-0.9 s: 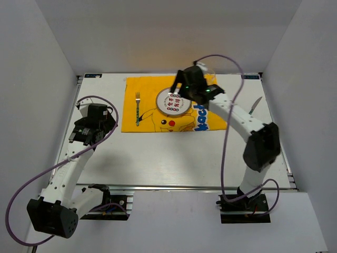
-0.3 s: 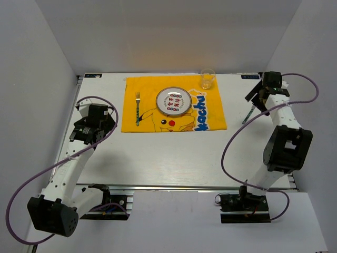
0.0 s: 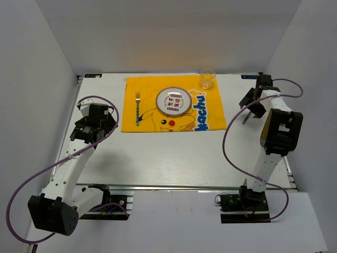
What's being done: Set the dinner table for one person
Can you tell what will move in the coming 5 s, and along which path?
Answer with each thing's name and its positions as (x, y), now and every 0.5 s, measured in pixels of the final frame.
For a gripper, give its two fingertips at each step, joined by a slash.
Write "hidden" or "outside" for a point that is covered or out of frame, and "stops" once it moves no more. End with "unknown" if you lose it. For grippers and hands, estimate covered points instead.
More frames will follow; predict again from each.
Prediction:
green-handled table knife: (252, 110) (250, 110) (232, 106) (217, 106) (212, 110) stops
robot's left gripper: (93, 134)/(110, 124) (95, 134)/(111, 124) (94, 134)/(110, 124) (95, 132)/(111, 123) (95, 131)/(111, 122) (96, 131)/(112, 122) (96, 131)/(113, 122) (96, 130)/(113, 122) (95, 131)/(112, 122) (80, 128)/(98, 116) (67, 140)/(86, 127)
robot's right gripper: (243, 108)/(254, 116) (245, 116)/(249, 118) (243, 118)/(243, 118) (217, 114)/(217, 115) (213, 118)/(213, 118) (212, 120)/(213, 120) (212, 116)/(213, 116) (207, 117)/(215, 118) (210, 103)/(226, 105) (243, 113)/(262, 118) (258, 135)/(279, 140)

